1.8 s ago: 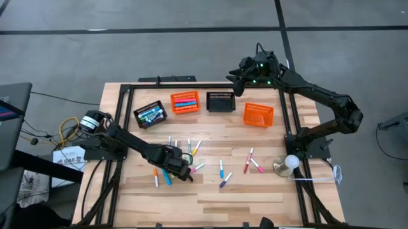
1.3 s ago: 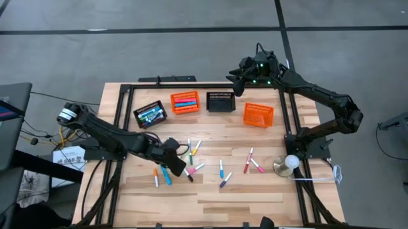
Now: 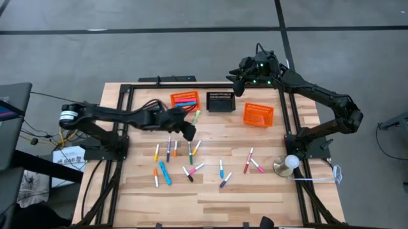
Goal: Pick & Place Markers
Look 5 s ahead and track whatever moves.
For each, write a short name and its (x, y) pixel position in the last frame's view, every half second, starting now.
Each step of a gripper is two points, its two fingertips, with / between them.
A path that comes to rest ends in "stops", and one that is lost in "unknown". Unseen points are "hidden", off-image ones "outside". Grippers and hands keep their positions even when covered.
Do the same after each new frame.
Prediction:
light green highlighter: (196, 118) (198, 103) (192, 90) (190, 93) (186, 104) stops
robot's left gripper: (192, 125)/(194, 127) (195, 109)/(197, 111) (188, 92)/(189, 94) (184, 93)/(185, 96) (182, 103)/(182, 105) (181, 103)/(182, 106) (181, 102)/(181, 105) (182, 101)/(182, 105) (183, 91)/(184, 98) (192, 109)/(193, 116) (194, 127)/(197, 133)
robot's right gripper: (227, 77)/(229, 73) (226, 76)/(229, 73) (226, 74)/(228, 70) (226, 74)/(228, 70) (226, 73)/(228, 70) (228, 71)/(231, 68) (241, 70)/(244, 68) (242, 75)/(245, 72) (243, 75)/(246, 72) (252, 87)/(255, 84) (253, 93)/(255, 90)

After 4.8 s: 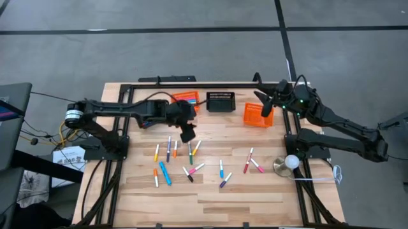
blue highlighter: (165, 173) (165, 173) (165, 173) (165, 173) (165, 173) (165, 173) (164, 174) (163, 174) (166, 170) (173, 159) (182, 142)
robot's left gripper: (193, 120)/(196, 126) (194, 134)/(198, 138) (182, 156)/(189, 157) (167, 169)/(173, 168) (164, 172)/(170, 171) (162, 172)/(166, 171) (160, 173)/(165, 172) (161, 171)/(164, 171) (165, 167)/(168, 167) (172, 152)/(174, 153) (183, 139)/(184, 140)

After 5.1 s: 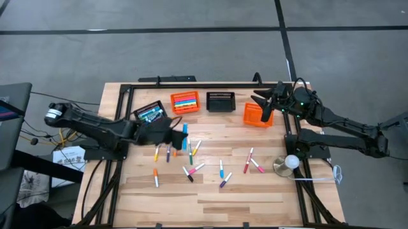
blue highlighter: (185, 137) (192, 109) (192, 94) (188, 95) (186, 99) (185, 101) (185, 101) (185, 101) (185, 102) (185, 102) hidden
robot's left gripper: (186, 133)/(188, 134) (198, 103)/(200, 105) (194, 89)/(196, 92) (192, 89)/(192, 92) (190, 100)/(190, 102) (187, 99)/(187, 101) (187, 101)/(188, 103) (189, 101)/(189, 104) (190, 99)/(190, 105) (193, 95)/(194, 102) (199, 102)/(203, 109)

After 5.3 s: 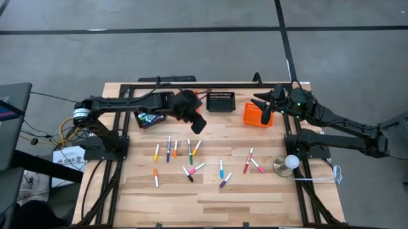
white marker with yellow cap: (157, 153) (157, 153) (157, 153) (157, 153) (157, 153) (157, 153) (158, 151) (163, 147) (181, 130) (189, 119) (190, 117)
robot's left gripper: (201, 116)/(205, 122) (188, 129)/(194, 132) (169, 145)/(177, 146) (153, 148)/(161, 148) (153, 149)/(160, 150) (156, 152)/(160, 153) (158, 152)/(160, 153) (161, 148)/(163, 148) (183, 128)/(185, 128) (190, 117)/(191, 117) (190, 115)/(191, 115)
robot's right gripper: (251, 99)/(253, 95) (251, 99)/(253, 95) (251, 100)/(253, 95) (251, 99)/(253, 95) (251, 99)/(253, 95) (251, 99)/(253, 95) (251, 99)/(253, 95) (251, 99)/(253, 96) (233, 114)/(233, 111) (212, 123)/(212, 117) (197, 122)/(196, 116)

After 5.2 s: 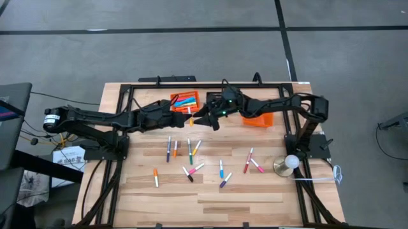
white marker with yellow cap: (190, 116) (190, 115) (190, 114) (190, 114) (191, 114) (191, 112) (194, 102) (206, 97) (218, 92) (219, 104) (219, 107)
robot's right gripper: (193, 123)/(192, 117) (190, 123)/(189, 118) (189, 120)/(189, 116) (189, 119)/(189, 116) (189, 118)/(189, 117) (189, 115)/(189, 115) (192, 106)/(192, 106) (204, 100)/(204, 99) (218, 95)/(218, 94) (219, 103)/(219, 103) (221, 104)/(222, 103)

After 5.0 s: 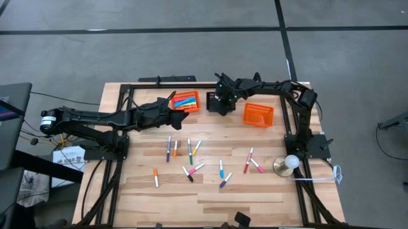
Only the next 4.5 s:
robot's left gripper: (185, 111)/(189, 113) (185, 111)/(189, 113) (185, 112)/(189, 115) (183, 115)/(188, 118) (184, 116)/(188, 120) (185, 120)/(189, 124) (185, 120)/(189, 124) (185, 120)/(189, 124) (184, 118)/(187, 125) (178, 122)/(179, 128)
robot's right gripper: (221, 104)/(222, 103) (219, 105)/(222, 101) (212, 116)/(212, 112) (221, 139)/(220, 135) (224, 153)/(225, 150) (223, 167)/(224, 163) (220, 165)/(223, 163) (219, 166)/(223, 164) (221, 167)/(225, 166) (219, 170)/(223, 168)

